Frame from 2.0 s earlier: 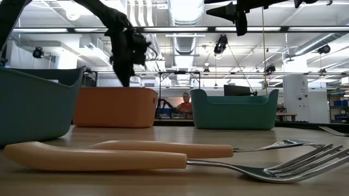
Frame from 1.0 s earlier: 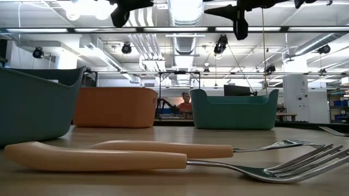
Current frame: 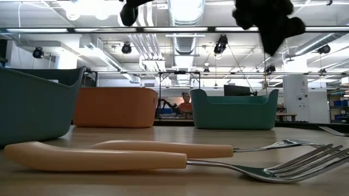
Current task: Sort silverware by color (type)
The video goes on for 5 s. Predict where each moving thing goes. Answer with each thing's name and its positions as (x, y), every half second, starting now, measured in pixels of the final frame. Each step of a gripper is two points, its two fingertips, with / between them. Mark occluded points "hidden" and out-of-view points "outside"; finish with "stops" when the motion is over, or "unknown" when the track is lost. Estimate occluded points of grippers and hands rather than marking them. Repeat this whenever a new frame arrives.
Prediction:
peach-handled fork: (347, 134) (347, 134) (347, 134) (347, 134) (347, 134) (347, 134) (342, 134) (331, 133) (324, 133) stops
robot's right gripper: (268, 53)/(272, 55) (313, 88)/(315, 88) outside (336, 94)/outside outside outside outside (334, 126)/(335, 126) (306, 117)/(308, 116) (306, 121)/(317, 121) (321, 139)/(336, 139)

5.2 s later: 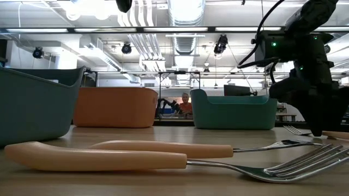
peach-handled fork: (324, 133) (322, 133) (275, 73) hidden hidden (165, 1) hidden hidden hidden (16, 24) (3, 57)
robot's right gripper: (326, 144)/(338, 143) (321, 139)/(322, 139) (255, 72)/(255, 73) outside outside outside outside outside outside outside outside

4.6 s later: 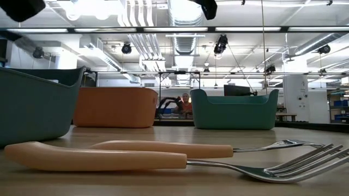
peach-handled fork: (7, 34) (2, 63) (7, 71) hidden hidden hidden hidden hidden hidden hidden hidden
robot's left gripper: outside outside outside outside outside outside outside (138, 11)/(140, 7) (165, 7)/(165, 1) outside outside
robot's right gripper: outside outside outside outside outside outside outside outside/(208, 6) (291, 1)/(295, 20) outside outside

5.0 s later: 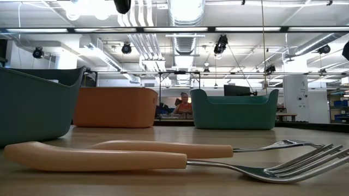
gray-handled utensil: hidden hidden hidden hidden hidden hidden (322, 88) (274, 75) (225, 63) (213, 73) (222, 93)
robot's right gripper: outside outside outside outside outside outside (309, 78)/(310, 79) (226, 18)/(227, 19) (197, 32)/(198, 32) (212, 79)/(212, 79) (220, 93)/(220, 93)

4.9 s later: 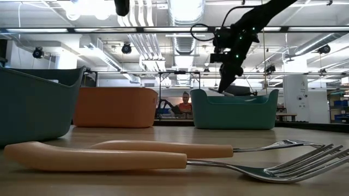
robot's left gripper: outside outside outside outside outside (157, 0)/outside (163, 5)/outside outside outside outside outside
robot's right gripper: (220, 91)/(219, 91) (221, 103)/(221, 103) (222, 114)/(222, 114) (220, 114)/(220, 114) (222, 111)/(222, 111) (221, 77)/(222, 78) (224, 24)/(225, 26) (241, 16)/(241, 18) (254, 16)/(254, 18) (274, 2)/(272, 5) outside/(271, 0)

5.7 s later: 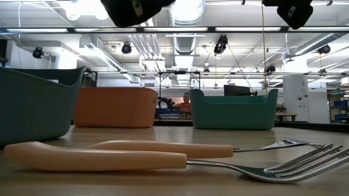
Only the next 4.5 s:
robot's left gripper: (172, 4)/outside (195, 41)/(193, 8) (200, 50)/(198, 25) (197, 76)/(194, 60) (177, 71)/(169, 57) (191, 62)/(194, 51) (205, 69)/(217, 57) (190, 104)/(195, 98) (187, 125)/(191, 124) (190, 139)/(195, 142)
robot's right gripper: (266, 2)/(265, 4) (266, 2)/(265, 4) (266, 3)/(265, 5) (265, 7)/(264, 10) (265, 8)/(264, 11) (264, 9)/(263, 12) (261, 18)/(260, 20) stops

